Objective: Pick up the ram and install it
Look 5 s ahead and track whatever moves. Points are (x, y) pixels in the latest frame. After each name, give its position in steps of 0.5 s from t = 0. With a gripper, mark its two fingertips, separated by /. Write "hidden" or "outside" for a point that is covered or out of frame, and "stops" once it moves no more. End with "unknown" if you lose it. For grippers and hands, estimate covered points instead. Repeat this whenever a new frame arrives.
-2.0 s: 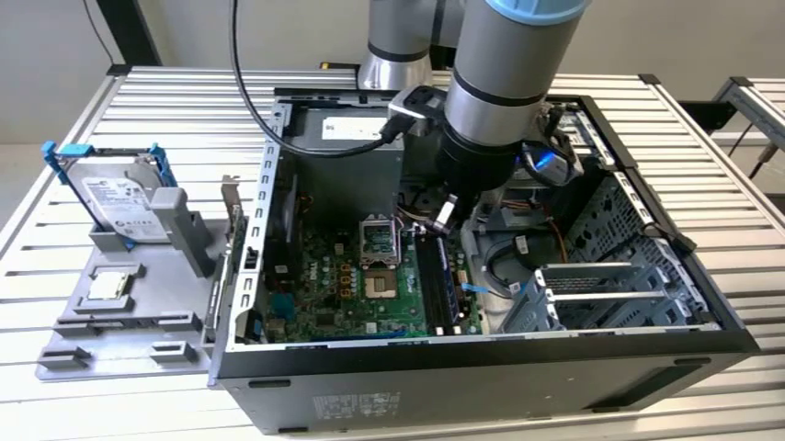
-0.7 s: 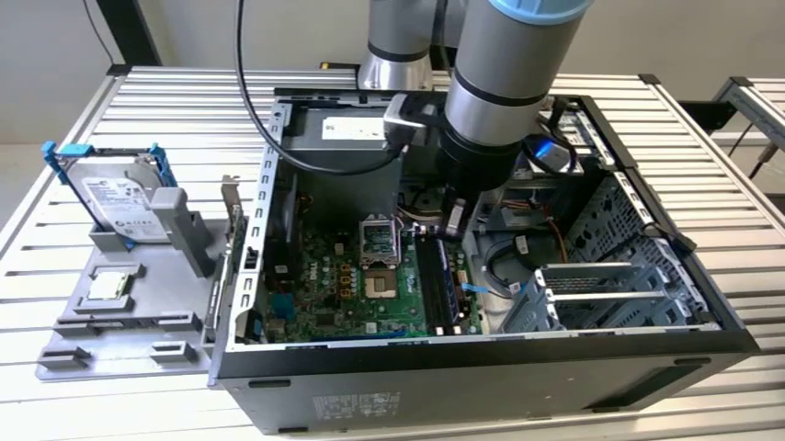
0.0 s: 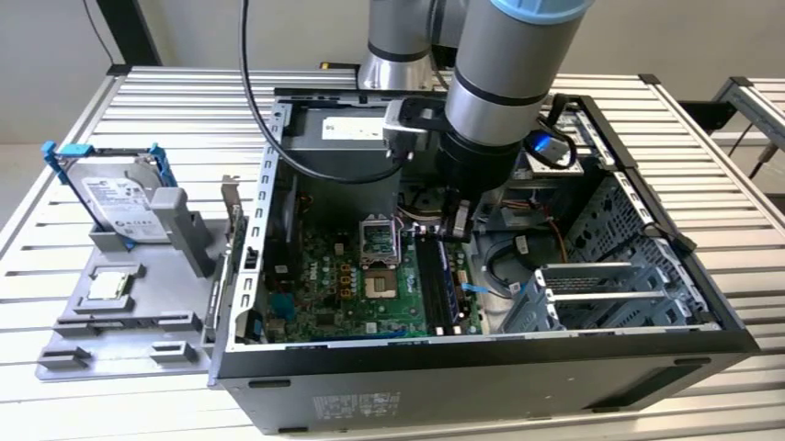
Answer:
black robot gripper: (451, 241)/(450, 227) (453, 241)/(450, 227) (454, 243)/(450, 229) (456, 247)/(451, 233) (457, 252)/(452, 238) (459, 256)/(453, 243) (461, 263)/(454, 249) (463, 269)/(456, 256) (464, 276)/(457, 262) stops

